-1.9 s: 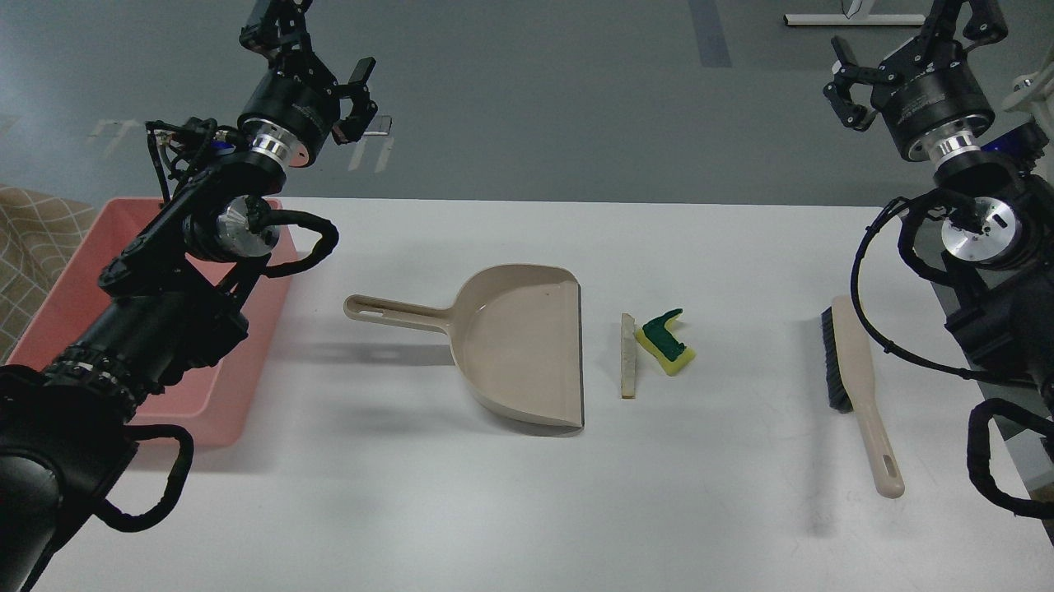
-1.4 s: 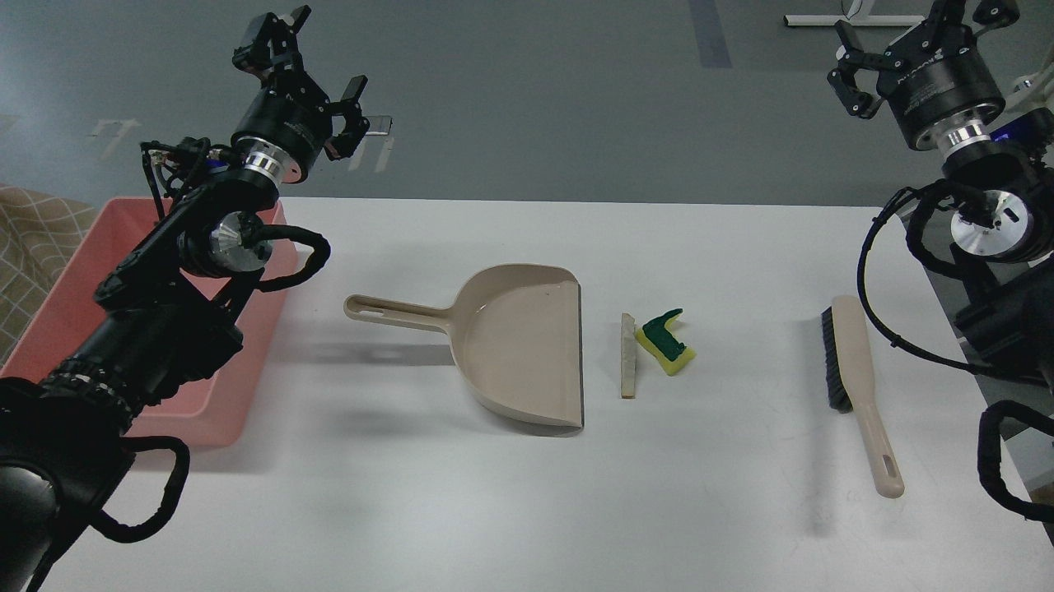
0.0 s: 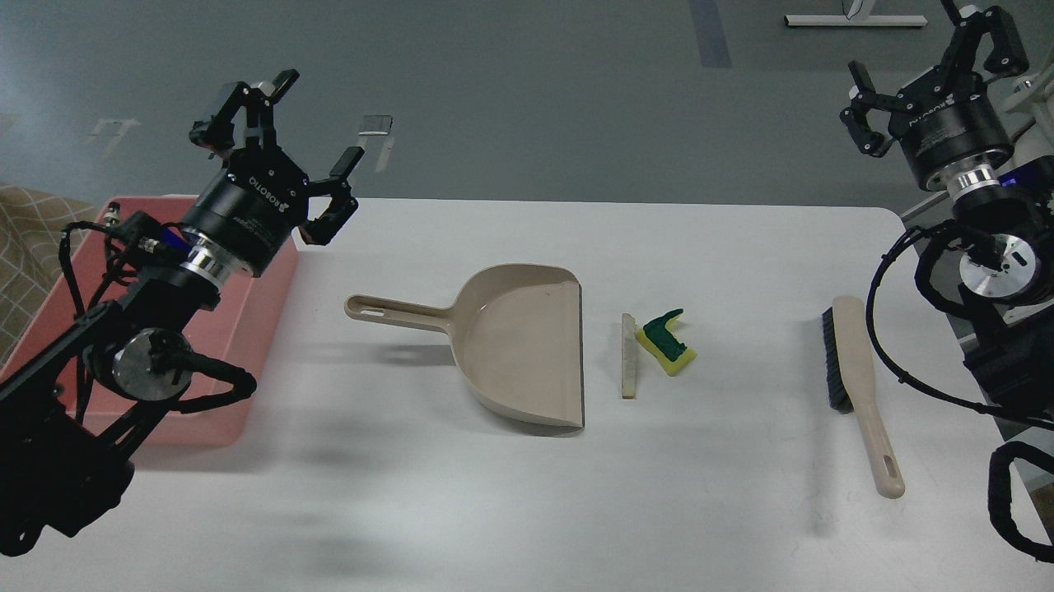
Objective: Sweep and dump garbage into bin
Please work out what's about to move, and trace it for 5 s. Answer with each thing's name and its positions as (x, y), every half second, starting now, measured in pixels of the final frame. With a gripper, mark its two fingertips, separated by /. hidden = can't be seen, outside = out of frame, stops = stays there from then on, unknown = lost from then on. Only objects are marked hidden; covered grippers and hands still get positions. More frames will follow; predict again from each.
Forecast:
robot's left gripper: (284, 92)/(345, 160) (295, 228)/(331, 287) (327, 289)/(331, 336) (357, 296)/(363, 328) (367, 306)/(372, 329) (375, 316)/(377, 341) (380, 303)/(382, 328) (385, 287)/(387, 312) (378, 291)/(379, 317) (382, 279)/(384, 310) (385, 271)/(387, 304)
robot's right gripper: outside/(868, 59) (967, 8)/(876, 67) (966, 12)/(876, 71) (970, 29)/(881, 86) (978, 46)/(889, 100) (978, 46)/(889, 101) (977, 53)/(889, 107) (975, 58)/(888, 112) stops

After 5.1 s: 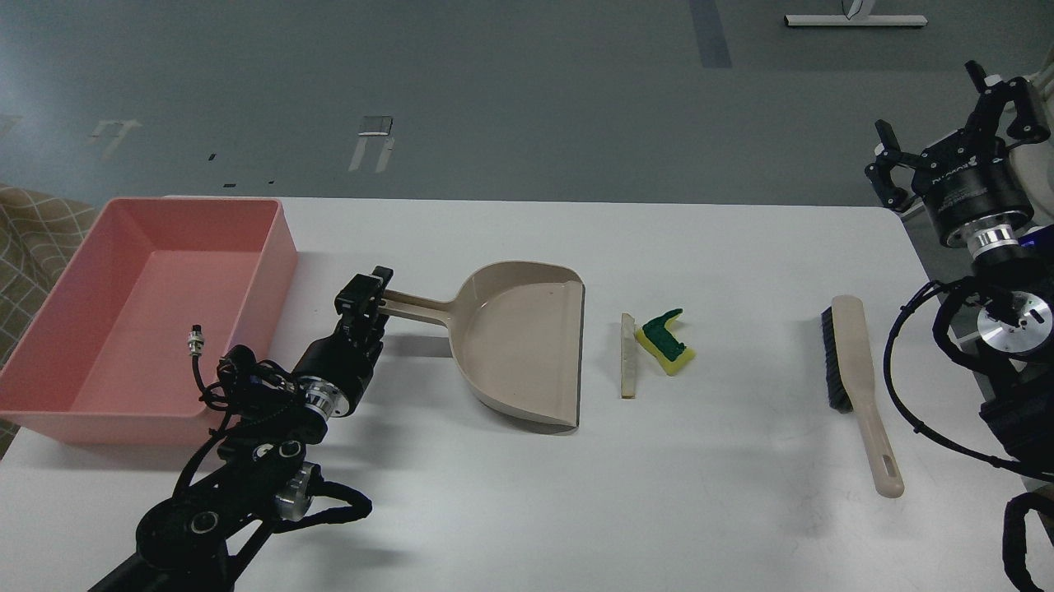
beige dustpan: (502, 337) (504, 335) (509, 324) (519, 325) (528, 344) (526, 341) (530, 342) (526, 338) stops
robot's left gripper: (386, 272)/(387, 303) (399, 278)/(400, 297) (399, 285)/(399, 295) (402, 262)/(402, 271) (430, 282)/(427, 289) (420, 278)/(418, 285) stops
robot's right gripper: (974, 66)/(888, 119) (974, 68)/(888, 121) (973, 70)/(888, 123) (983, 73)/(897, 126) (1050, 47)/(960, 111) (1003, 125)/(971, 192) (978, 218)/(1016, 256) (861, 355)/(918, 381) (865, 389)/(930, 412) (855, 412)/(918, 437) (870, 429)/(879, 433)

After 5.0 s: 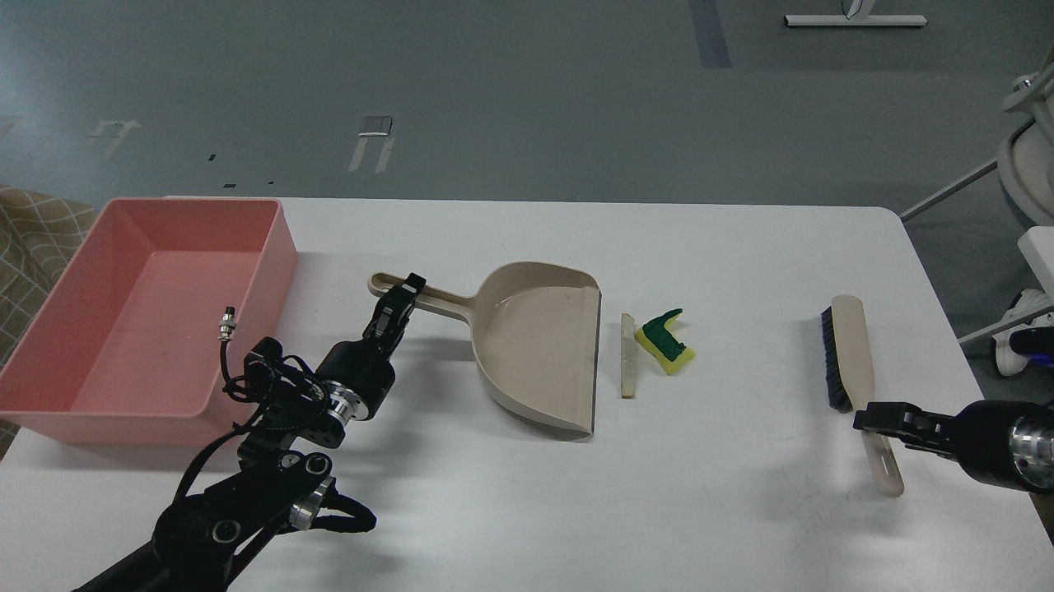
beige dustpan: (520, 340) (526, 340) (530, 340) (526, 338) (521, 334) (512, 326) stops
beige hand brush with black bristles: (858, 383) (861, 390) (823, 369) (768, 367) (703, 380) (638, 358) (574, 342) (657, 337) (838, 339) (907, 374) (900, 391)
yellow and green sponge piece: (665, 342) (665, 342) (665, 342) (657, 341) (642, 339) (599, 316) (517, 308) (506, 300) stops
triangular bread slice: (627, 355) (627, 355) (627, 355) (623, 355) (617, 355) (577, 342) (523, 342) stops
robot's right gripper: (870, 430)/(879, 433) (866, 445)/(866, 445) (829, 421)/(829, 421) (749, 399)/(749, 399) (720, 444)/(720, 444) (643, 405)/(643, 405) (562, 398)/(562, 398) (642, 393)/(642, 393) (822, 398)/(822, 398) (899, 432)/(899, 432) (892, 451)/(892, 451)

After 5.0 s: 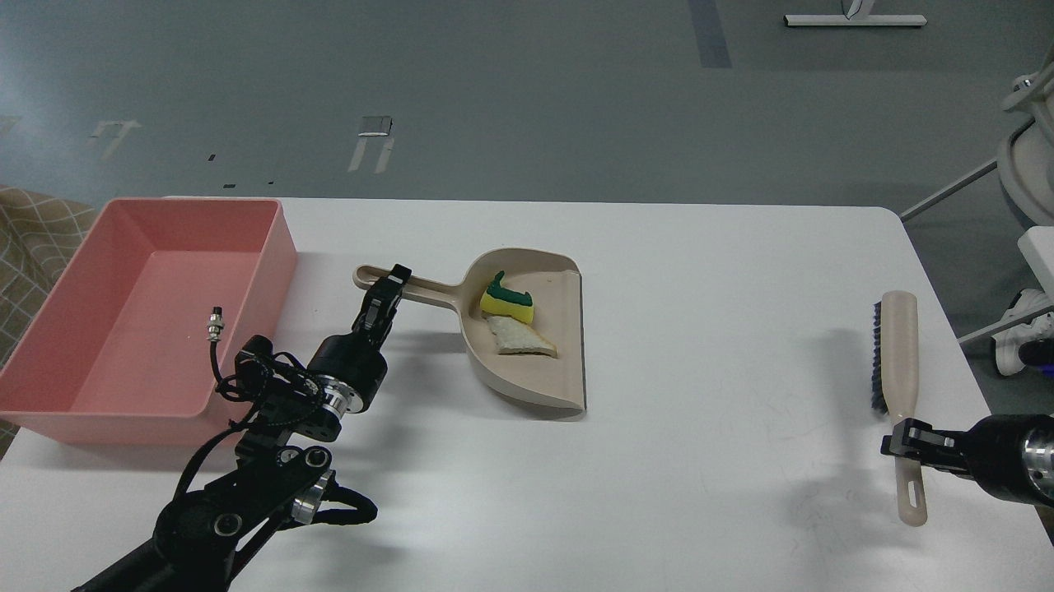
beige dustpan: (506, 324) (504, 324) (504, 324) (501, 322) (502, 313) (502, 289) (486, 250) (425, 207) (302, 198) (162, 226) (78, 237)
beige hand brush with black bristles: (899, 391) (883, 395) (861, 395) stops
yellow and green sponge piece: (506, 301) (504, 301) (504, 301) (501, 299) (502, 291) (503, 268) (489, 229) (429, 191) (306, 193) (159, 226) (72, 236)
triangular bread slice: (517, 337) (516, 337) (516, 337) (512, 336) (514, 328) (518, 306) (504, 271) (446, 236) (324, 238) (179, 268) (93, 280)
robot's left gripper: (404, 272)/(402, 280) (402, 274)/(400, 282) (402, 272)/(399, 280) (399, 272)/(396, 280) (395, 268)/(393, 276) (395, 254)/(395, 263) (369, 212)/(369, 221) (305, 166)/(307, 176) (148, 188)/(155, 199) outside outside
robot's right gripper: (892, 451)/(892, 451) (868, 451)/(887, 458) (840, 427)/(904, 453) (900, 331)/(967, 361) (933, 91)/(943, 159) (929, 82)/(871, 159) (1023, 60)/(922, 116) (1015, 104)/(921, 148) (1012, 135)/(920, 178) (1019, 154)/(929, 196) (1019, 159)/(929, 201)

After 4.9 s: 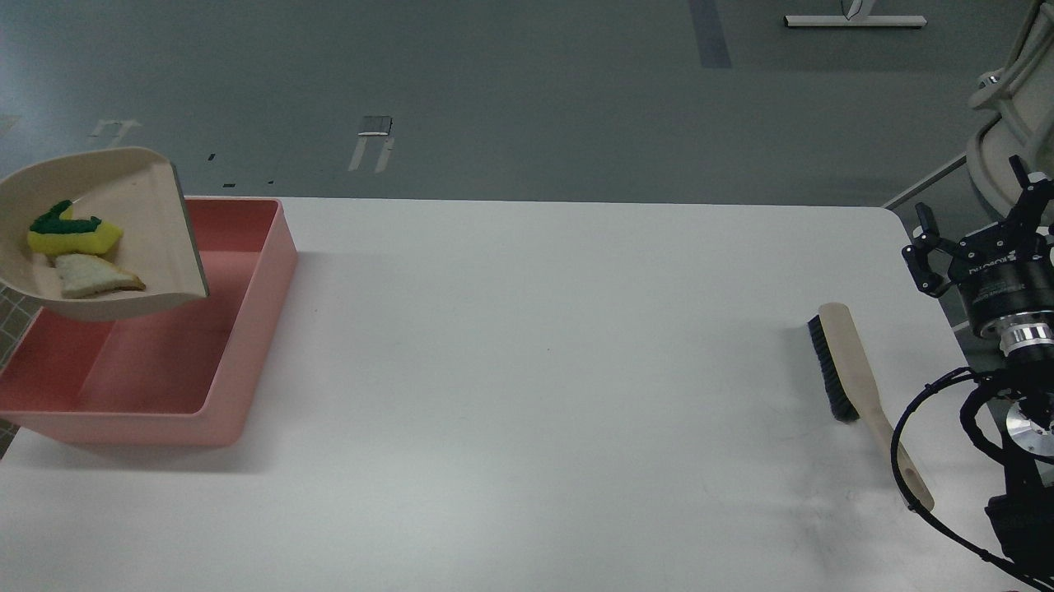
beige dustpan: (79, 232) (73, 260) (63, 226) (79, 217) (188, 159) (397, 223) (526, 295) (554, 310) (544, 321) (534, 331) (537, 333)
yellow and green sponge piece: (73, 232) (71, 255) (143, 247) (241, 307) stops
triangular bread slice: (94, 276) (86, 301) (127, 291) (247, 280) hidden (249, 280) stops
robot's left gripper: outside outside outside outside outside (250, 168)/(251, 176) (406, 248)/(406, 253) (439, 268)/(439, 273) (433, 279)/(431, 290) (430, 268)/(422, 306) (415, 282)/(403, 322)
robot's right gripper: (1019, 159)/(929, 201) (1019, 165)/(930, 207) (1032, 155)/(937, 197) (1033, 168)/(939, 209) outside/(960, 205) outside/(977, 211) outside/(981, 224) outside/(986, 237) outside/(988, 248) stops

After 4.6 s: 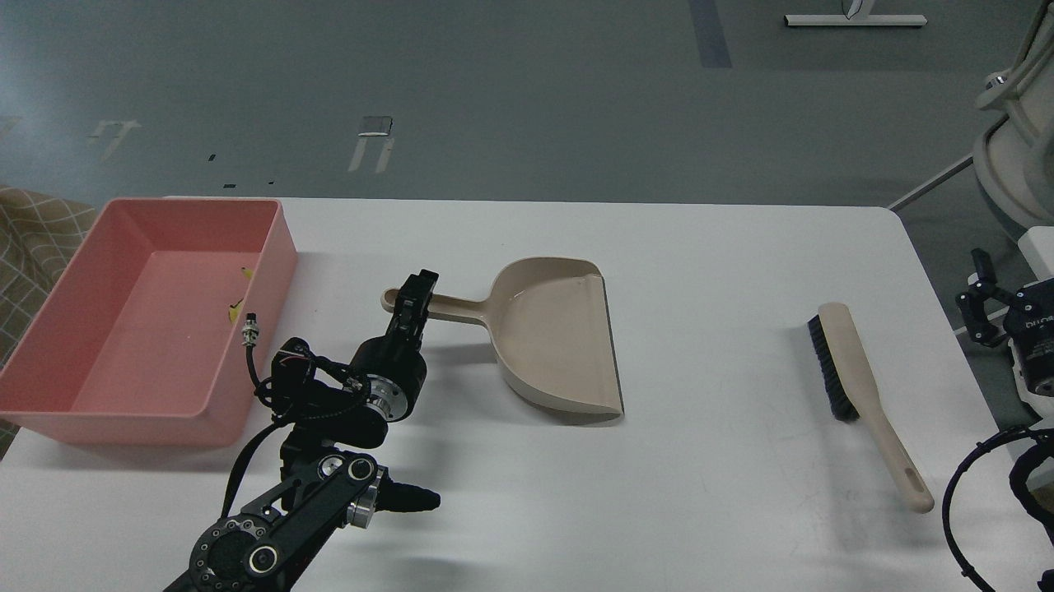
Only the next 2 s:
robot's left gripper: (431, 273)/(422, 313) (408, 282)/(395, 322) (364, 268)/(350, 307) (334, 141)/(318, 190) outside/(205, 43)
robot's right gripper: outside/(987, 247) outside/(987, 247) outside/(985, 250) outside/(990, 204) (1041, 13)/(937, 75)

